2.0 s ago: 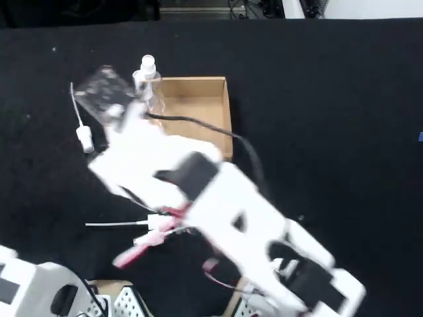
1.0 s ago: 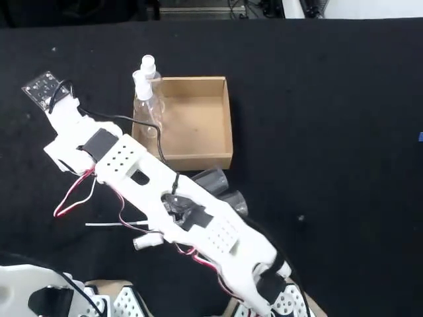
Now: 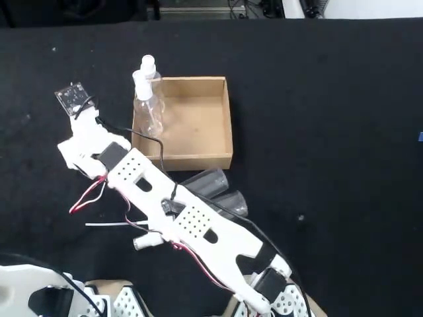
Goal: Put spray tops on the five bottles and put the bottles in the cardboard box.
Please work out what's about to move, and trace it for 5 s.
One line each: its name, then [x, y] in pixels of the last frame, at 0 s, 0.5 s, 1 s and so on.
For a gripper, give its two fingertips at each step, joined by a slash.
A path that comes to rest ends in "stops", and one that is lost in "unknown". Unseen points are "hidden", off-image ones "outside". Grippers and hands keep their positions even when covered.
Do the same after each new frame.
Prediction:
white spray top with tube: [81, 124] [80, 124] [74, 131] [81, 136] [86, 141] [81, 147] [77, 139] [52, 124] [180, 96] [290, 88] [327, 166]
clear plastic bottle: hidden hidden hidden hidden hidden hidden hidden hidden hidden [30, 186] [43, 188]
left gripper: outside outside outside outside outside outside outside outside outside [13, 180]/[34, 154] [26, 184]/[46, 158]
right gripper: [76, 140]/[99, 131] [77, 141]/[96, 133] [77, 148]/[93, 139] [85, 153]/[99, 143] [91, 158]/[103, 146] [89, 159]/[101, 147] [83, 155]/[96, 142] [60, 146]/[75, 131] [176, 121]/[198, 112] [275, 111]/[303, 108] [310, 163]/[329, 167]

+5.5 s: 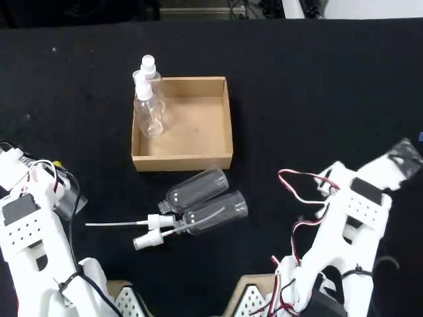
white spray top with tube: [364, 243] hidden [361, 193] [362, 191] [369, 221] hidden hidden hidden [347, 219] hidden [224, 70]
clear plastic bottle: [56, 189] [54, 190] [50, 191] [48, 192] [48, 192] [48, 192] [48, 192] [47, 193] [52, 191] [65, 177] [82, 158]
left gripper: [38, 187]/[58, 162] [36, 187]/[56, 163] [31, 189]/[50, 165] [28, 190]/[48, 166] [28, 190]/[48, 166] [28, 190]/[48, 166] [28, 190]/[48, 166] [28, 190]/[47, 166] [31, 185]/[52, 163] [47, 168]/[75, 154] [68, 153]/[101, 144]
right gripper: [345, 215]/[356, 227] [346, 198]/[358, 196] [348, 209]/[350, 195] [348, 210]/[346, 195] [345, 222]/[349, 208] [338, 210]/[351, 202] [333, 200]/[347, 193] [330, 195]/[345, 187] [325, 176]/[342, 170] [284, 120]/[308, 116] [212, 58]/[244, 54]

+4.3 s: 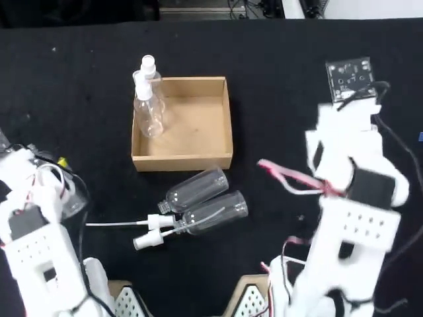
white spray top with tube: hidden [245, 87] [192, 44] [189, 36] [184, 38] [148, 49] [128, 63] [126, 92] [131, 115] [123, 113] hidden
clear plastic bottle: [59, 186] [74, 162] [94, 152] [91, 143] [94, 135] [132, 138] [136, 139] [136, 139] [136, 139] [130, 139] [103, 147]
left gripper: [38, 175]/[63, 158] [59, 158]/[93, 148] [81, 145]/[113, 138] [75, 137]/[110, 127] [77, 127]/[114, 120] [117, 127]/[153, 127] [121, 128]/[157, 128] [121, 128]/[157, 128] [121, 128]/[157, 128] [113, 123]/[151, 122] [87, 129]/[119, 124]
right gripper: [317, 149]/[337, 145] [234, 75]/[264, 73] [180, 33]/[215, 25] [176, 22]/[213, 17] [172, 26]/[208, 20] [132, 42]/[164, 33] [112, 60]/[141, 48] [111, 87]/[138, 71] [147, 97]/[170, 79] [223, 108]/[242, 99] [253, 125]/[269, 121]

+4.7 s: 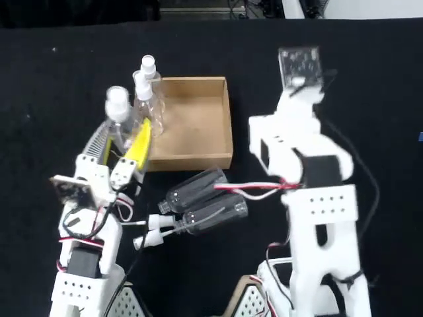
white spray top with tube: [118, 112] hidden hidden hidden hidden hidden hidden [1, 163] stops
clear plastic bottle: [126, 139] [87, 153] [47, 167] [8, 182] [9, 184] [10, 184] [10, 182] stops
left gripper: [108, 120]/[147, 118] [72, 135]/[100, 127] [36, 150]/[52, 136] [0, 165]/[4, 145] [0, 173]/[7, 152] [0, 174]/[9, 154] [0, 167]/[11, 148] [0, 160]/[13, 143] stops
right gripper: [254, 120]/[272, 116] [251, 128]/[267, 125] [248, 136]/[262, 133] [245, 145]/[256, 141] stops

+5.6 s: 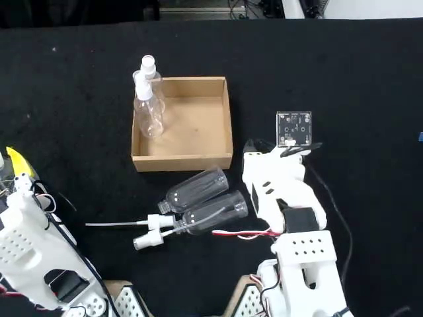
white spray top with tube: [1, 162] [9, 147] [42, 127] [59, 114] [95, 103] [117, 101] [130, 104] [139, 105] [140, 104] [142, 103] [139, 110]
clear plastic bottle: [12, 180] [28, 169] [53, 145] [69, 132] [105, 123] [126, 120] [137, 122] [144, 123] [146, 122] [147, 121] [146, 127]
left gripper: [0, 165]/[7, 147] [0, 148]/[24, 132] [26, 123]/[58, 110] [44, 109]/[79, 99] [82, 100]/[118, 93] [105, 98]/[141, 93] [119, 100]/[153, 97] [128, 101]/[161, 99] [130, 101]/[162, 99] [132, 101]/[164, 99] [129, 108]/[161, 104]

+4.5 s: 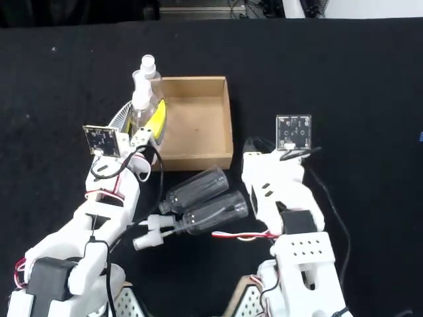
white spray top with tube: [142, 103] [139, 110] [136, 115] [137, 116] [142, 119] [147, 121] stops
clear plastic bottle: [147, 121] [146, 127] [145, 132] [144, 133] [146, 134] [149, 135] stops
left gripper: [132, 101]/[164, 99] [129, 108]/[161, 104] [126, 113]/[159, 108] [127, 112]/[158, 109] [130, 113]/[164, 113] [131, 114]/[168, 115] [128, 116]/[166, 116] [126, 129]/[166, 130] [126, 149]/[167, 151] [126, 192]/[160, 204] [98, 195]/[133, 202]
right gripper: [248, 141]/[258, 138] [248, 141]/[258, 138] [248, 141]/[258, 138] [248, 141]/[258, 138] [248, 141]/[258, 138] [248, 141]/[258, 138] [248, 141]/[258, 138] [248, 141]/[258, 138] [248, 141]/[258, 138] [247, 144]/[257, 140] [234, 157]/[242, 151]

